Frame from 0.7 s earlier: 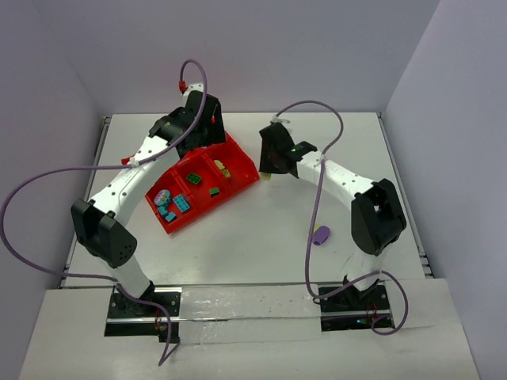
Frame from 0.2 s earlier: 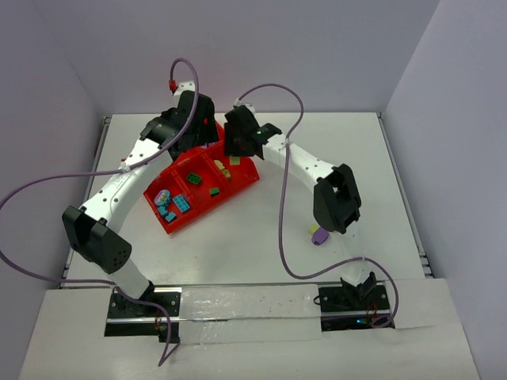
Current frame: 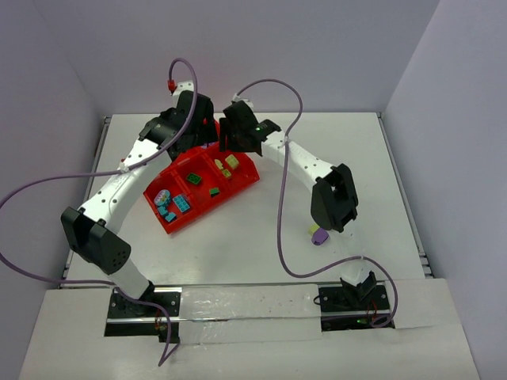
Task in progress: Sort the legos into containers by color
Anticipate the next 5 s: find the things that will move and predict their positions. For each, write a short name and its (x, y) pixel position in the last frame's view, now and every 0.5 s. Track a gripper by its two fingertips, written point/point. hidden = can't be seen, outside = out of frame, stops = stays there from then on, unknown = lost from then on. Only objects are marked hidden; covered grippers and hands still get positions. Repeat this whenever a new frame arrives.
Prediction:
small lime lego brick: (314, 230) (314, 230) (314, 230) (313, 230) hidden (279, 216) (278, 217) hidden hidden hidden hidden
purple oval lego piece: (321, 235) (321, 235) (321, 235) (314, 233) (292, 225) (285, 222) (285, 222) (285, 222) hidden hidden hidden
robot's left gripper: (183, 139)/(208, 134) (187, 142)/(212, 138) (192, 148)/(216, 144) (193, 148)/(217, 144) (193, 149)/(217, 145) (193, 151)/(217, 146) (193, 151)/(217, 147) (194, 152)/(217, 148) (214, 168)/(235, 166) (243, 184)/(255, 180) (258, 197)/(268, 193)
robot's right gripper: (222, 148)/(240, 148) (278, 160)/(299, 164) (315, 224)/(340, 236) (302, 227)/(325, 239) (268, 223)/(293, 225) (274, 228)/(298, 222) (274, 228)/(296, 218) (275, 225)/(291, 217) (272, 213)/(289, 205) (268, 211)/(285, 203) (266, 211)/(283, 201)

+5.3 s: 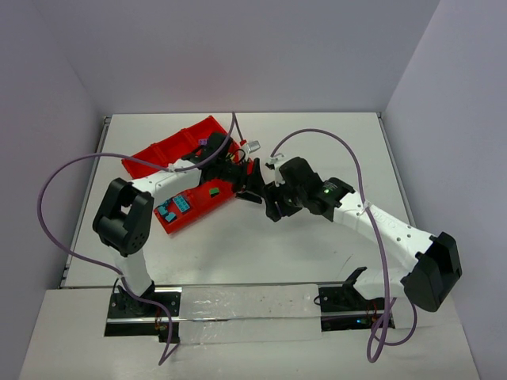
small lime lego brick: hidden hidden hidden (251, 184) (244, 175) (238, 169) (236, 177) hidden (236, 177) stops
purple oval lego piece: (279, 208) (277, 207) (278, 206) (281, 205) (281, 204) (280, 202) (276, 199) hidden hidden hidden (209, 141)
robot's left gripper: (263, 201)/(271, 198) (267, 204)/(274, 200) (270, 203)/(273, 201) (246, 182)/(250, 178) (231, 152)/(238, 149) (222, 160)/(243, 155) (190, 133)/(213, 127) (142, 146)/(165, 133) (137, 156)/(159, 142) (139, 167)/(160, 153) (136, 167)/(158, 153)
robot's right gripper: (267, 213)/(284, 204) (265, 211)/(282, 202) (265, 211)/(282, 201) (267, 207)/(284, 199) (269, 205)/(286, 197) (268, 204)/(286, 196) (259, 201)/(276, 194) (225, 168)/(243, 162) (206, 131)/(224, 128) (200, 127)/(218, 124) (197, 120)/(221, 118)

